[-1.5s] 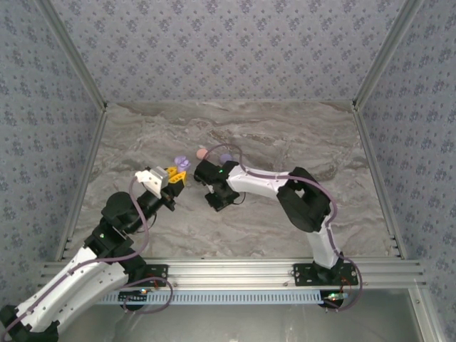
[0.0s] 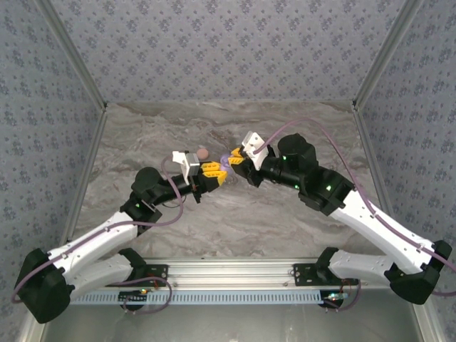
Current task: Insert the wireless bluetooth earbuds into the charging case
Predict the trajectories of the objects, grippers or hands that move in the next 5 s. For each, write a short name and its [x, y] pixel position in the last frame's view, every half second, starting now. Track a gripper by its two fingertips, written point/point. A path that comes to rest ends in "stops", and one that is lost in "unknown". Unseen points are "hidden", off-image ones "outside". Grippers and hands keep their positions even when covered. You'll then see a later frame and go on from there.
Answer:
purple charging case: [227, 165] [227, 164] [227, 163] [228, 162] [230, 161] [230, 162] [230, 163] hidden hidden hidden [223, 174]
robot's left gripper: [224, 169]/[226, 172] [225, 169]/[226, 172] [225, 168]/[226, 171] [225, 168]/[226, 171] [226, 165]/[227, 168] [226, 165]/[227, 168] [227, 167]/[228, 170] [220, 164]/[222, 166] [224, 169]/[227, 170] [226, 172]/[230, 173] [214, 166]/[225, 168]
robot's right gripper: [230, 159]/[233, 155] [228, 159]/[231, 155] [226, 162]/[229, 157] [224, 168]/[235, 150] [234, 158]/[249, 139] [219, 174]/[227, 156] [224, 178]/[234, 158] [264, 154]/[290, 147] [276, 160]/[302, 159] [280, 159]/[306, 161] [290, 156]/[315, 158]

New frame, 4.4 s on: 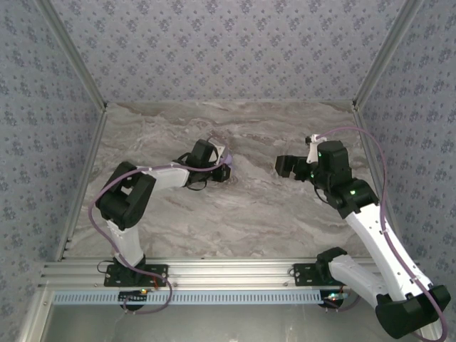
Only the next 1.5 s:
robot's left gripper: [227, 172]/[229, 173] [217, 171]/[227, 173] [185, 148]/[205, 153] [138, 170]/[163, 167]
robot's right gripper: [280, 159]/[305, 161] [287, 158]/[313, 160] [305, 148]/[333, 151] [308, 175]/[334, 178]

